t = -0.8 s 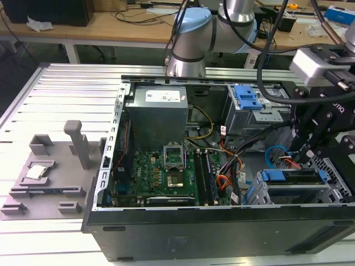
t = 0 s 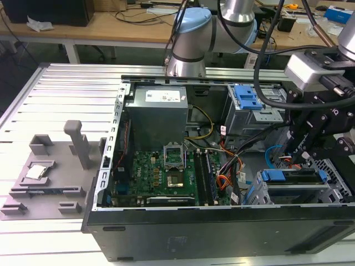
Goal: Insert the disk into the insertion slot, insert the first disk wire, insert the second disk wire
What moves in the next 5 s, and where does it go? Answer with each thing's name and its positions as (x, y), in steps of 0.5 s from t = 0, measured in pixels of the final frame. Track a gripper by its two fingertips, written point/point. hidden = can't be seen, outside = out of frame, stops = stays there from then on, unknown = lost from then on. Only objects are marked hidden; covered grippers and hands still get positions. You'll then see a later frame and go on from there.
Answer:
gripper: (289, 151)/(296, 161) (291, 154)/(293, 158) (291, 155)/(293, 157) (295, 164)/(297, 167) (293, 166)/(295, 169) (293, 165)/(295, 168) (294, 165)/(296, 168) (295, 166)/(297, 169) (295, 166)/(296, 169) stops

